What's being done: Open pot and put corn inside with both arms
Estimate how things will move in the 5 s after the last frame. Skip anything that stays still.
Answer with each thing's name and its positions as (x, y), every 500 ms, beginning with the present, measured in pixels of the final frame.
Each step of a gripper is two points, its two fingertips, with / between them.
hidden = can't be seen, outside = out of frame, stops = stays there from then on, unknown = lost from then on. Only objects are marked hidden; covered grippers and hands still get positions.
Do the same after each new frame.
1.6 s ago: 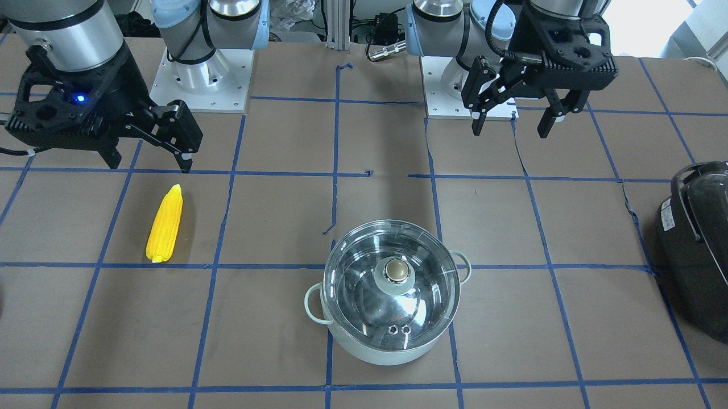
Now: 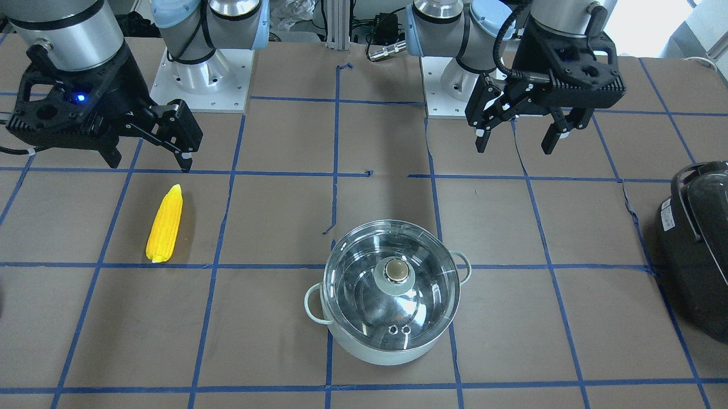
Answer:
glass pot lid: (391, 283) (391, 283) (391, 283) (391, 283) (391, 283) (391, 283) (391, 282) (390, 280) (414, 279) (480, 280) (541, 282)
robot's left gripper: (541, 152)/(481, 151) (523, 203)/(466, 205) (477, 241)/(420, 245) (436, 266)/(382, 269) (422, 279)/(372, 283) (414, 278)/(377, 281) (407, 275)/(375, 278) (402, 273)/(375, 275) (418, 265)/(390, 267) (488, 267)/(460, 271) (566, 272)/(538, 273)

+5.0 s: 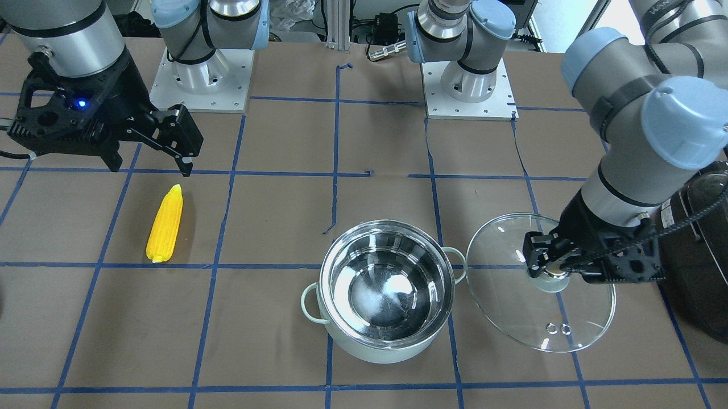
glass pot lid: (540, 282) (552, 289) (563, 296) (561, 301) (557, 296) (557, 285) (556, 278) stops
yellow corn cob: (165, 225) (165, 225) (165, 225) (165, 225) (165, 225) (165, 225) (166, 224) (168, 223) (167, 225) (186, 250) (205, 275)
robot's left gripper: (560, 272)/(532, 273) (596, 275)/(570, 274) (591, 290)/(567, 289) (572, 297)/(548, 295) (583, 286)/(560, 286) (573, 273)/(552, 273) (575, 272)/(552, 273) (581, 261)/(542, 261) (565, 213)/(519, 213) (548, 148)/(492, 145) (527, 132)/(469, 129)
robot's right gripper: (187, 171)/(122, 167) (185, 172)/(120, 168) (187, 195)/(125, 190) (162, 236)/(106, 230) (166, 253)/(117, 250) (182, 240)/(138, 238) (188, 234)/(152, 233) (186, 231)/(155, 230) (177, 232)/(159, 232) (156, 249)/(138, 249) (188, 287)/(167, 288)

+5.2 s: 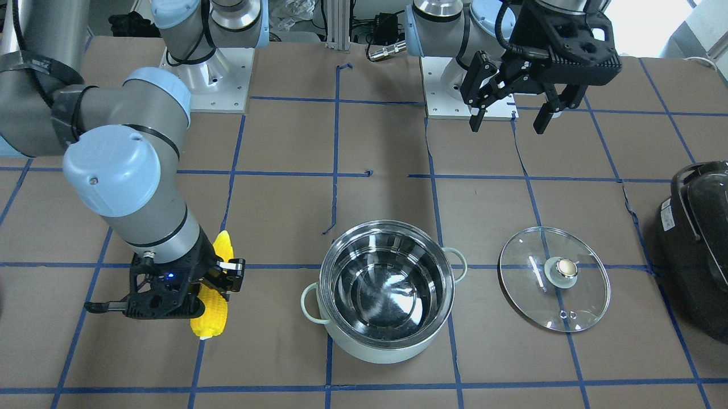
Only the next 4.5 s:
yellow corn cob: (214, 287) (290, 287) (366, 286) (387, 289) (390, 292) stops
robot's left gripper: (536, 132)/(477, 130) (573, 136)/(515, 138) (581, 138)/(524, 141) (579, 139)/(523, 142) (580, 140)/(524, 143) (581, 142)/(524, 144) (574, 142)/(518, 146) (536, 134)/(481, 138) (530, 133)/(474, 136) (530, 132)/(474, 135)
robot's right gripper: (230, 295)/(209, 296) (345, 286)/(325, 288) (396, 290)/(378, 293) (411, 284)/(376, 289) (361, 259)/(309, 261) (262, 210)/(202, 205) (211, 172)/(147, 169) stops

